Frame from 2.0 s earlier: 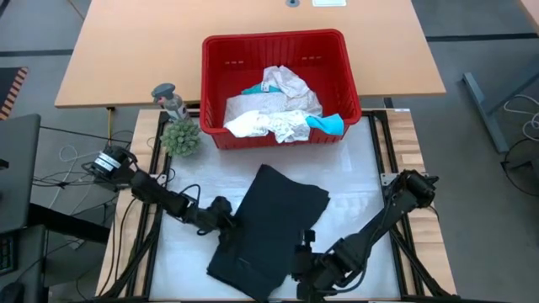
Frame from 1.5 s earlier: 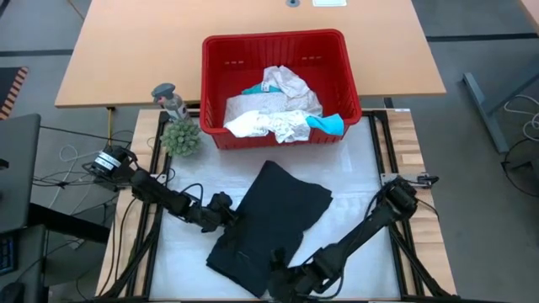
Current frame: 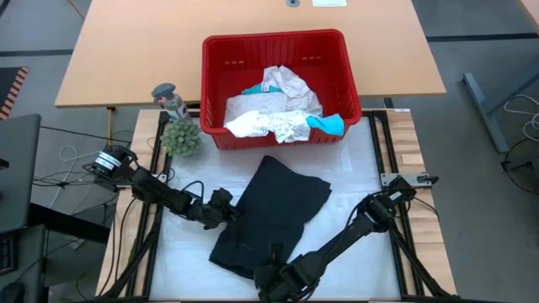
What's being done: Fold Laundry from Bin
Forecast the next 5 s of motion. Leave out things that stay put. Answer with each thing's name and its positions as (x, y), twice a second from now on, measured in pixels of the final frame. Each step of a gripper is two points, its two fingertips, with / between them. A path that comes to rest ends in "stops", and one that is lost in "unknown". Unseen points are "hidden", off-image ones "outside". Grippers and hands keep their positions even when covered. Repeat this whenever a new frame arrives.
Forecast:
black shorts: (270, 220) (272, 225) (274, 229) (275, 229) (276, 226) (272, 217) (268, 210) (265, 205) (262, 201) stops
robot's left gripper: (241, 214)/(241, 214) (241, 219)/(241, 219) (248, 216)/(248, 216) (258, 226)/(258, 226) (248, 232)/(248, 232) (247, 236)/(247, 236) (247, 239)/(247, 239) stops
robot's right gripper: (263, 270)/(263, 268) (270, 277)/(271, 276) (276, 285)/(276, 283) (279, 287)/(279, 285) (285, 270)/(286, 268) (284, 213)/(285, 212) (281, 181)/(282, 179) (280, 178)/(281, 177) (272, 164)/(274, 162) (266, 161)/(274, 154) (271, 206)/(273, 197)

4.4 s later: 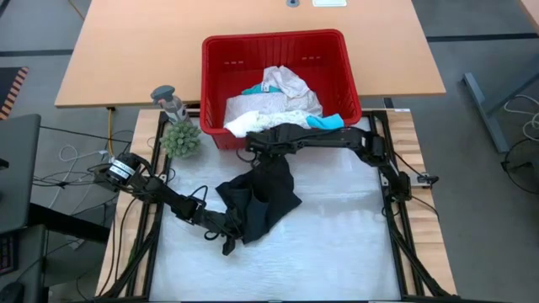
black shorts: (261, 199) (260, 199) (259, 199) (259, 199) (259, 199) (259, 199) (257, 199) (265, 198) (272, 197) stops
robot's left gripper: (248, 240)/(248, 240) (249, 241)/(249, 241) (238, 230)/(239, 231) (228, 230)/(228, 231) (248, 244)/(248, 244) (259, 234)/(259, 234) (252, 225)/(252, 225) (232, 200)/(232, 200) (234, 190)/(234, 190) (237, 213)/(237, 213) (241, 219)/(241, 219)
robot's right gripper: (267, 159)/(275, 152) (270, 190)/(273, 181) (264, 230)/(265, 221) (266, 219)/(267, 210) (279, 208)/(280, 201) (274, 214)/(274, 210) (274, 205)/(274, 204) (286, 210)/(286, 209) (290, 217)/(290, 216) (278, 202)/(278, 199) (258, 198)/(257, 185)

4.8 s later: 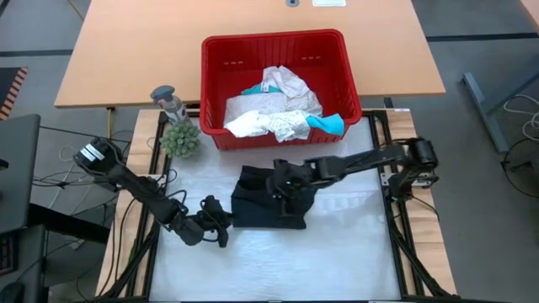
black shorts: (273, 198) (273, 198) (274, 197) (277, 191) (280, 185) (280, 185) (280, 185) (280, 185) (297, 187) (329, 191) (337, 194)
robot's right gripper: (267, 199)/(266, 189) (261, 199)/(258, 188) (262, 177)/(262, 177) (270, 168)/(270, 166) (273, 160)/(275, 155) (275, 165)/(276, 157) (270, 181)/(270, 181) (254, 171)/(254, 171) (271, 175)/(271, 175) (325, 179)/(325, 179) (332, 159)/(332, 159)

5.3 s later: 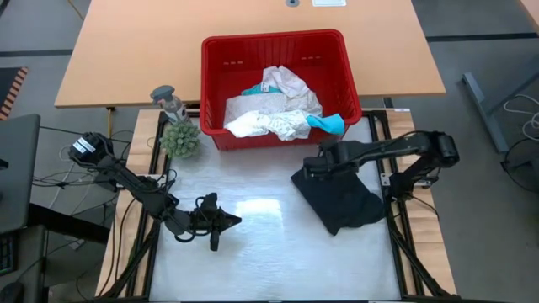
black shorts: (337, 194) (337, 194) (337, 194) (337, 194) (337, 194) (337, 194) (338, 193) (339, 190) (324, 202) (320, 205) (320, 205)
robot's left gripper: (242, 220)/(242, 220) (245, 216)/(245, 216) (242, 182)/(242, 182) (223, 149)/(223, 149) (219, 147)/(219, 147) (219, 145)/(219, 145) (221, 146)/(221, 146) (222, 146)/(222, 146) (230, 156)/(230, 156) (269, 185)/(269, 185) (304, 194)/(304, 194)
robot's right gripper: (330, 159)/(331, 159) (317, 194)/(319, 192) (316, 200)/(316, 200) (336, 161)/(336, 161) (347, 161)/(347, 161) (337, 172)/(337, 172) (334, 172)/(334, 172) (341, 172)/(341, 172) (307, 187)/(307, 187) (306, 169)/(306, 169) (330, 165)/(330, 165)

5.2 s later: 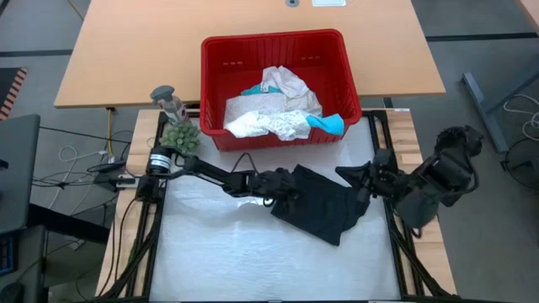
black shorts: (320, 205) (284, 217) (248, 228) (211, 239) (211, 239) (209, 243) (205, 252) (201, 257) stops
robot's left gripper: (304, 194)/(304, 194) (278, 206)/(278, 206) (214, 231)/(214, 231) (175, 248)/(175, 248) (221, 225)/(221, 225) (243, 255)/(243, 255) (222, 280)/(222, 280) (231, 284)/(231, 284) (194, 271)/(194, 271) (198, 281)/(198, 281) (192, 299)/(192, 299)
robot's right gripper: (336, 170)/(336, 169) (340, 177)/(340, 176) (340, 173)/(340, 173) (338, 171)/(338, 171) (336, 167)/(336, 167) (332, 160)/(333, 160) (337, 178)/(337, 178) (343, 189)/(343, 189) (347, 197)/(347, 197) (348, 198)/(348, 198) (350, 201)/(350, 201)

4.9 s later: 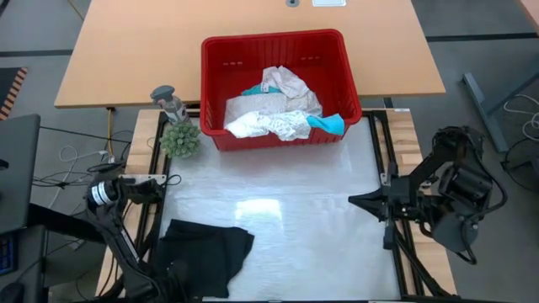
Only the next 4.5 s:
white patterned garment: (270, 125) (270, 125) (270, 125) (270, 125) (270, 125) (270, 125) (271, 126) (272, 125) (268, 117) (262, 105)
robot's left gripper: (191, 292)/(191, 292) (197, 298)/(197, 298) (218, 252)/(218, 252) (237, 144)/(242, 155) (251, 99)/(253, 113) (257, 106)/(259, 119) (250, 115)/(252, 128) (248, 117)/(250, 125) (248, 85)/(248, 85) (195, 49)/(195, 49)
robot's right gripper: (349, 200)/(349, 200) (350, 201)/(350, 201) (321, 164)/(321, 163) (304, 134)/(309, 124) (308, 111)/(316, 98) (326, 101)/(333, 87) (328, 94)/(335, 82) (326, 92)/(333, 80) (324, 90)/(331, 77) (315, 93)/(321, 80)

